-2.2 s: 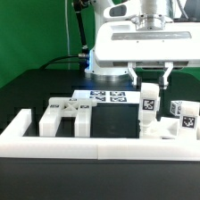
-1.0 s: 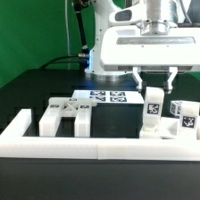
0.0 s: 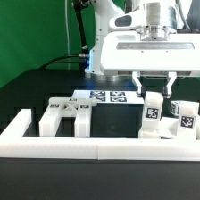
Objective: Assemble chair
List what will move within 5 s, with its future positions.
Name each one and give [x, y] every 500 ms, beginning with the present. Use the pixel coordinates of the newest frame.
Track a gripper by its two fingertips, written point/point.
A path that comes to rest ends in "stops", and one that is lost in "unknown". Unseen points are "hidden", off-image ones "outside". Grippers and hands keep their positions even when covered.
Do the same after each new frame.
white chair leg: [152, 113] [152, 113] [152, 113] [152, 113] [152, 113] [152, 113] [147, 113] [147, 113] [153, 113] [157, 114] [160, 115]
white chair seat: [167, 132] [167, 132] [167, 132] [167, 132] [167, 132] [167, 132] [163, 132] [164, 132] [171, 132] [175, 131] [175, 132]
white chair leg: [187, 121] [187, 121] [187, 121] [187, 121] [187, 121] [187, 121] [183, 120] [184, 120] [192, 120] [196, 119] [197, 119]
gripper: [146, 96]/[162, 96] [137, 97]/[170, 98] [133, 95]/[169, 96] [132, 91]/[169, 92] [130, 95]/[166, 95] [129, 98]/[166, 98] [137, 100]/[159, 100] [140, 100]/[156, 100] [147, 100]/[161, 102] [152, 101]/[163, 104] [156, 101]/[163, 105]

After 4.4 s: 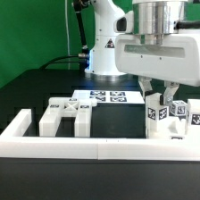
white chair leg: [157, 114] [160, 115] [162, 116] [162, 116] [162, 116] [162, 117] [162, 117] [159, 116] [160, 116] [162, 117] [163, 118]
gripper: [152, 100]/[163, 104] [155, 101]/[163, 105] [162, 102]/[163, 106] [161, 101]/[165, 108] [151, 102]/[175, 107] [143, 103]/[177, 106] [144, 104]/[178, 106] [152, 105]/[168, 105] [154, 104]/[168, 106] [157, 104]/[166, 108] [161, 105]/[162, 109]

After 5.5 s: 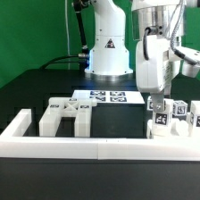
gripper: [164, 105]/[161, 109] [158, 103]/[166, 111] [149, 104]/[174, 109] [143, 105]/[178, 108] [141, 106]/[177, 108] [151, 106]/[167, 107] [154, 106]/[166, 108] [159, 106]/[165, 109] [165, 107]/[164, 110] [166, 107]/[163, 111] [162, 105]/[168, 112]

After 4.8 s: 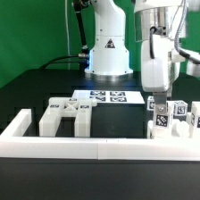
gripper: [165, 107]/[164, 111] [154, 106]/[174, 112] [143, 107]/[176, 110] [141, 108]/[178, 110] [151, 108]/[168, 110] [153, 108]/[167, 110] [157, 108]/[165, 111] [161, 108]/[163, 111] [165, 108]/[161, 112] [165, 106]/[161, 114] [152, 106]/[174, 113]

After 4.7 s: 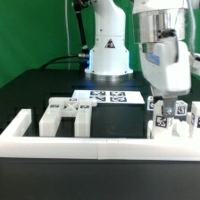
white chair leg: [163, 121] [163, 121] [163, 121] [162, 121] [161, 120] [160, 120] [160, 120] [157, 119] stops
white chair leg: [198, 121] [198, 121] [198, 121] [198, 121] [198, 121] [198, 121] [198, 121] [195, 121] stops
gripper: [160, 106]/[166, 114] [150, 106]/[177, 112] [144, 106]/[179, 110] [152, 107]/[169, 109] [154, 107]/[168, 109] [159, 106]/[167, 110] [160, 106]/[161, 110] [158, 104]/[156, 109] [158, 98]/[157, 107] [156, 91]/[160, 99] [155, 92]/[160, 99]

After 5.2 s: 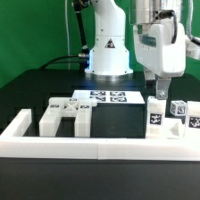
gripper: [151, 89]/[161, 97] [146, 91]/[166, 98] [137, 92]/[170, 96] [136, 93]/[173, 95] [138, 99]/[174, 101] [140, 102]/[175, 104] [139, 111]/[174, 114] [139, 116]/[172, 119] [142, 124]/[175, 128] [137, 125]/[170, 129] [144, 127]/[152, 128]

